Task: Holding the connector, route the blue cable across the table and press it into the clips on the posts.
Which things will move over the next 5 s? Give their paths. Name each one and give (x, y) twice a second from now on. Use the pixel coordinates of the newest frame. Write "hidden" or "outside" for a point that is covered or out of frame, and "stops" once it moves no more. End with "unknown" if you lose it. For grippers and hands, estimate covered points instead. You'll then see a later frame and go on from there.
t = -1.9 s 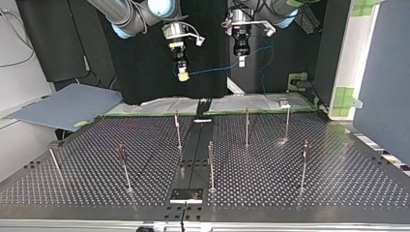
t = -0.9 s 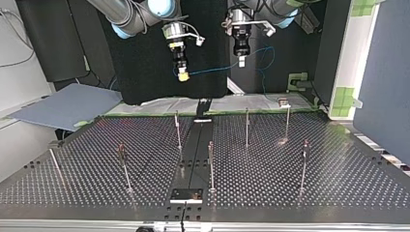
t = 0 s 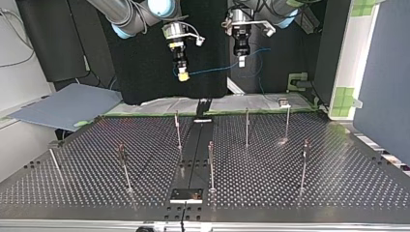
blue cable with connector: (247, 57) (250, 55) (247, 58) (247, 57) (247, 56) (249, 56) (254, 52) (251, 54) (250, 59) (256, 69) (263, 77)
robot's left gripper: (242, 66) (242, 66) (242, 66) (242, 66) (241, 65) (243, 64) (259, 56) (260, 64) (258, 73) (269, 84) (283, 89)
robot's right gripper: (184, 77) (184, 77) (184, 77) (184, 77) (184, 76) (185, 75) (196, 57) (195, 58) (202, 73) (207, 84) (215, 90)

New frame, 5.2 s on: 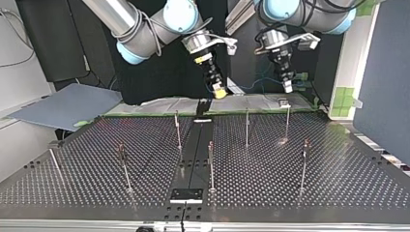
blue cable with connector: (265, 79) (272, 92) (279, 107) (284, 117) (290, 124) (296, 132) (300, 136) (303, 138) (306, 141) stops
robot's left gripper: (290, 91) (307, 102) (319, 112) (327, 126) (329, 136) (332, 147) (330, 151) (327, 155) (333, 162) (333, 164) (335, 169)
robot's right gripper: (221, 91) (228, 98) (232, 112) (233, 127) (236, 141) (238, 159) (240, 170) (239, 163) (232, 166) (237, 159) (232, 161)

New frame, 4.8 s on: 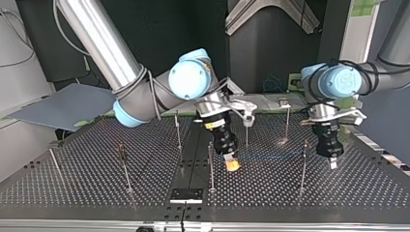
robot's left gripper: (335, 168) (333, 169) (330, 162) (332, 149) (322, 133) (311, 128) (296, 138) (289, 151) (285, 159) (287, 160) (282, 150)
robot's right gripper: (234, 161) (233, 162) (235, 157) (236, 152) (236, 152) (236, 152) (235, 152) (235, 152) (235, 152) (235, 152) (234, 148)

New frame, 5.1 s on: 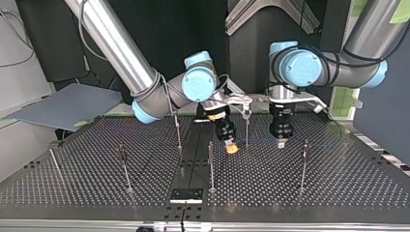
blue cable with connector: (303, 138) (299, 130) (293, 120) (290, 115) (290, 117) (287, 120) (284, 124) (282, 126) (282, 125) (281, 124) (280, 122)
robot's left gripper: (282, 147) (279, 133) (273, 114) (268, 105) (265, 114) (263, 120) (262, 130) (263, 133) (266, 131) (268, 119) (261, 107)
robot's right gripper: (233, 145) (230, 135) (227, 120) (224, 112) (223, 111) (217, 117) (210, 121) (203, 126) (204, 126) (204, 125) (204, 122)

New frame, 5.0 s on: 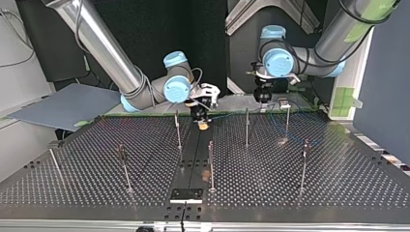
blue cable with connector: (280, 122) (279, 121) (277, 121) (277, 120) (277, 120) (276, 120) (275, 120) (273, 119) (269, 117) (266, 122) (263, 124)
robot's left gripper: (261, 107) (247, 104) (232, 110) (227, 117) (223, 123) (224, 124) (227, 125) (226, 127) (229, 133) (234, 147) (232, 147)
robot's right gripper: (204, 122) (201, 120) (196, 119) (195, 119) (197, 119) (196, 119) (195, 121) (189, 130) (181, 137) (179, 139) (171, 147)

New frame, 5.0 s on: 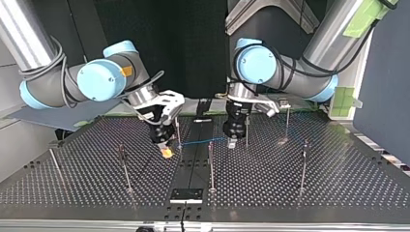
blue cable with connector: (263, 124) (261, 130) (260, 135) (260, 136) (259, 135) (258, 131) (257, 127) (256, 124) stops
robot's left gripper: (232, 147) (233, 158) (234, 173) (238, 178) (239, 170) (236, 153) (230, 140) (213, 142) (186, 139) (174, 140) (183, 153)
robot's right gripper: (171, 147) (172, 150) (160, 158) (152, 163) (153, 162) (152, 163) (151, 163) (145, 161) stops

